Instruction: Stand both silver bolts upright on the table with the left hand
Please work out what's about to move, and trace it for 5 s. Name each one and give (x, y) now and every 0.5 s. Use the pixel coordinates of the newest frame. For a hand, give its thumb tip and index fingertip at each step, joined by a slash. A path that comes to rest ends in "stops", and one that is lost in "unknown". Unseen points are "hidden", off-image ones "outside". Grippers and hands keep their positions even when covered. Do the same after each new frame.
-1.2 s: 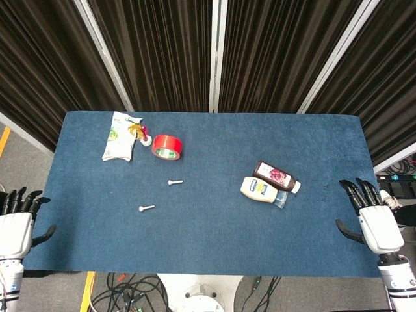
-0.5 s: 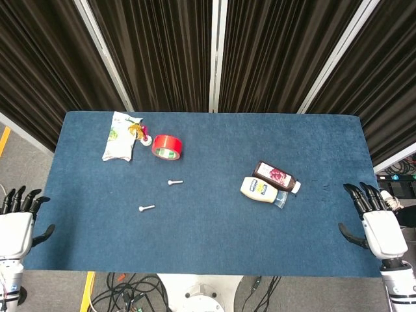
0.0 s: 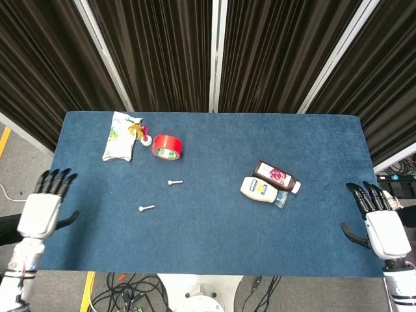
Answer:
left robot hand: (78, 211)/(77, 174) (141, 193)/(146, 177) (170, 186)/(173, 178) (174, 188)/(177, 180) (179, 191)/(181, 184) (180, 191)/(181, 184) (180, 187)/(180, 182) (178, 186)/(178, 181) (176, 186)/(176, 181) (158, 192)/(159, 183) (150, 204)/(149, 196)
right robot hand: (342, 223)/(346, 183) (348, 225)/(354, 185) (351, 225)/(358, 186) (353, 226)/(360, 187) (354, 227)/(360, 187) (355, 227)/(362, 188) (355, 228)/(362, 188) (354, 228)/(362, 189) (354, 228)/(361, 189) (352, 226)/(358, 187) (350, 225)/(356, 186)

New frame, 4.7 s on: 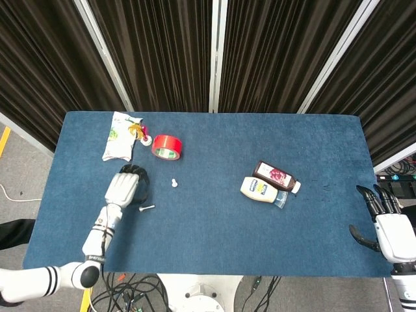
silver bolt: (146, 208) (146, 208) (146, 208) (146, 207) (147, 202) (145, 197) (142, 196) (137, 194) (134, 194) stops
left robot hand: (146, 196)/(148, 184) (152, 210)/(150, 203) (151, 211)/(150, 204) (152, 210)/(152, 204) (153, 204)/(151, 199) (150, 199)/(149, 193) (145, 197)/(144, 192) (140, 196)/(139, 191) (136, 195)/(135, 190) (133, 196)/(133, 190) (119, 192)/(120, 176)

